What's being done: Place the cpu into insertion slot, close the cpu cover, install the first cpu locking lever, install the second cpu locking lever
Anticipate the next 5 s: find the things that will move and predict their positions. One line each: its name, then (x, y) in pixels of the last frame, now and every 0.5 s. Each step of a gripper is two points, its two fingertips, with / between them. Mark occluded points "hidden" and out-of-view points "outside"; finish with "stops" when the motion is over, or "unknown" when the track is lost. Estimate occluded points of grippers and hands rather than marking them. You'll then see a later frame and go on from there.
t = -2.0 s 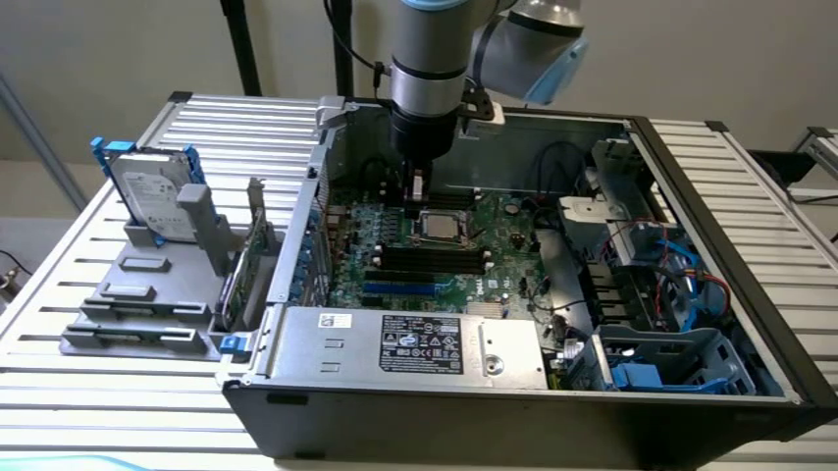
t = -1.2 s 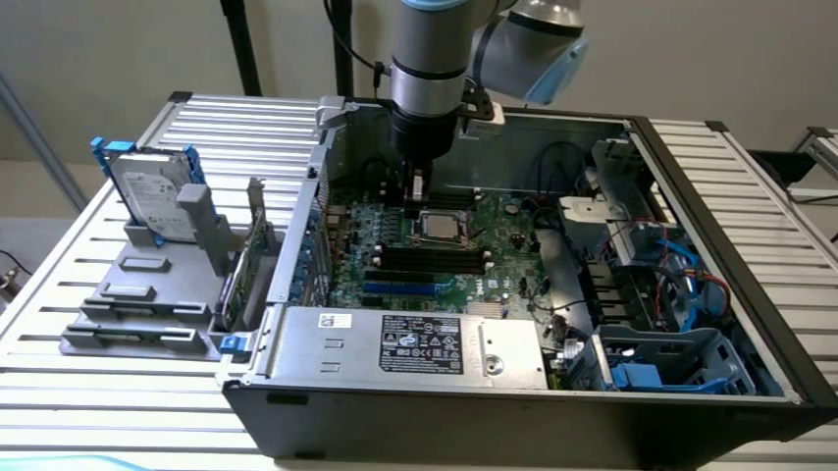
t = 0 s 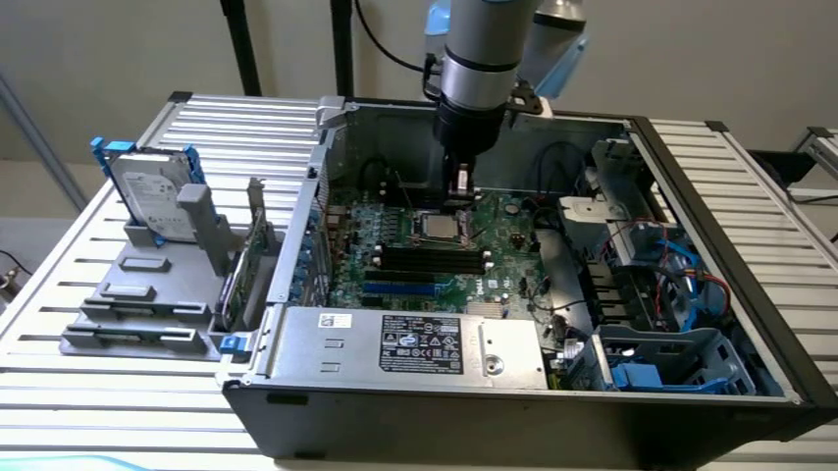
gripper: (448, 215)/(448, 214) (466, 210)/(466, 210) (484, 204)/(484, 204) (502, 201)/(502, 201) (509, 200)/(509, 199) (511, 203)/(511, 203) (513, 209)/(513, 209) (510, 216)/(510, 215) (502, 216)/(502, 216) (494, 215)/(494, 215) (485, 215)/(485, 214)

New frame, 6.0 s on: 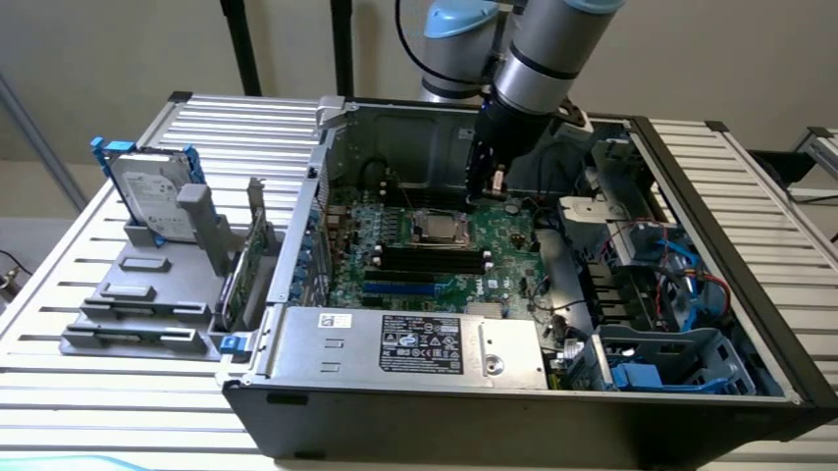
gripper: (465, 214)/(465, 214) (454, 215)/(454, 215) (440, 217)/(440, 217) (429, 217)/(429, 217) (421, 219)/(421, 219) (417, 223)/(417, 222) (416, 226)/(416, 225) (415, 229)/(415, 229) (415, 231)/(415, 231) (415, 227)/(415, 227) (410, 224)/(410, 223)

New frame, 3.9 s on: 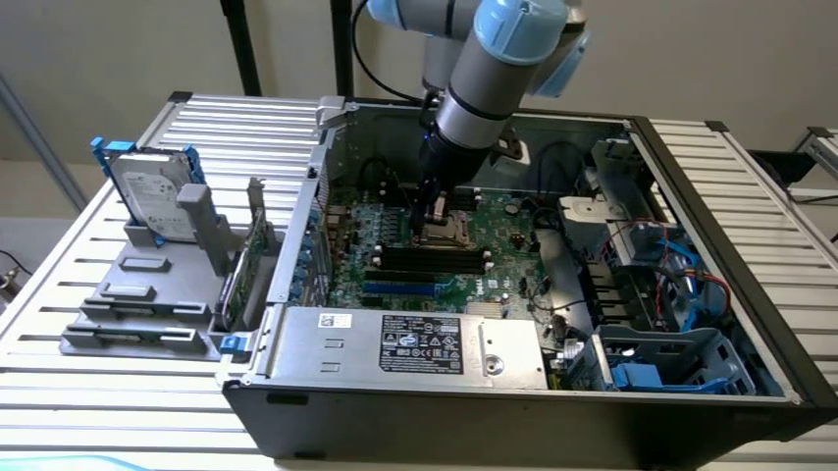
gripper: (415, 231)/(415, 231) (415, 229)/(415, 228) (412, 224)/(412, 224) (402, 223)/(402, 223) (400, 223)/(400, 223) (399, 223)/(399, 223) (399, 223)/(399, 223) (388, 222)/(388, 222) (383, 219)/(383, 219) (383, 214)/(383, 214) (382, 209)/(382, 209)

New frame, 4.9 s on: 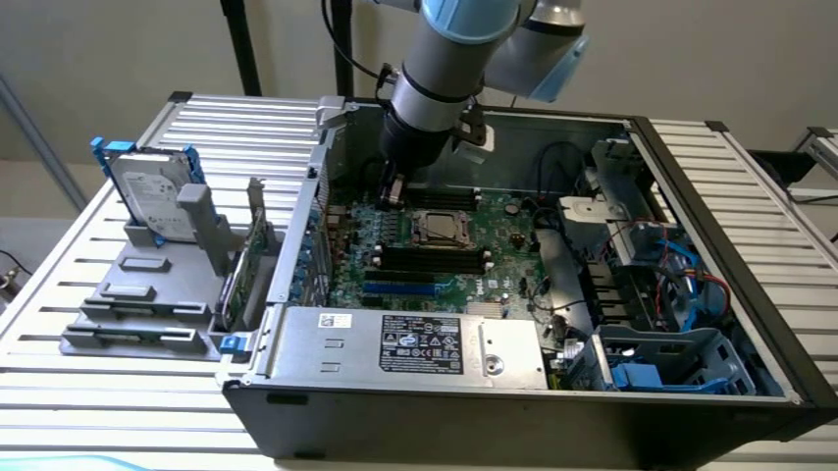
gripper: (382, 210)/(382, 210) (381, 206)/(381, 206) (380, 202)/(380, 202) (380, 198)/(380, 198) (381, 196)/(382, 196) (384, 195)/(384, 194) (386, 192)/(386, 191) (386, 187)/(386, 187) (385, 183)/(385, 183) stops

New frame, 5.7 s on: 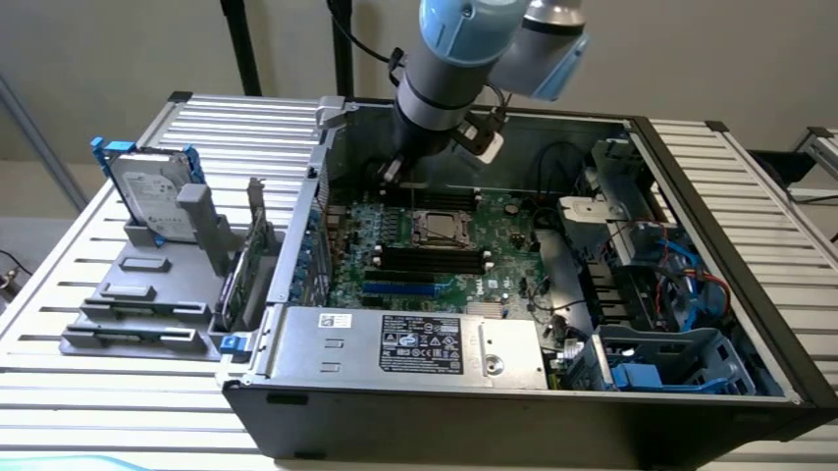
metal cpu locking lever: (412, 191) (421, 193) (428, 196) stops
gripper: (402, 179)/(402, 179) (417, 180)/(417, 179) (421, 181)/(421, 181) (422, 185)/(422, 185) (421, 189)/(422, 189) (420, 193)/(420, 193) (418, 196)/(419, 196) (417, 201)/(418, 201) stops

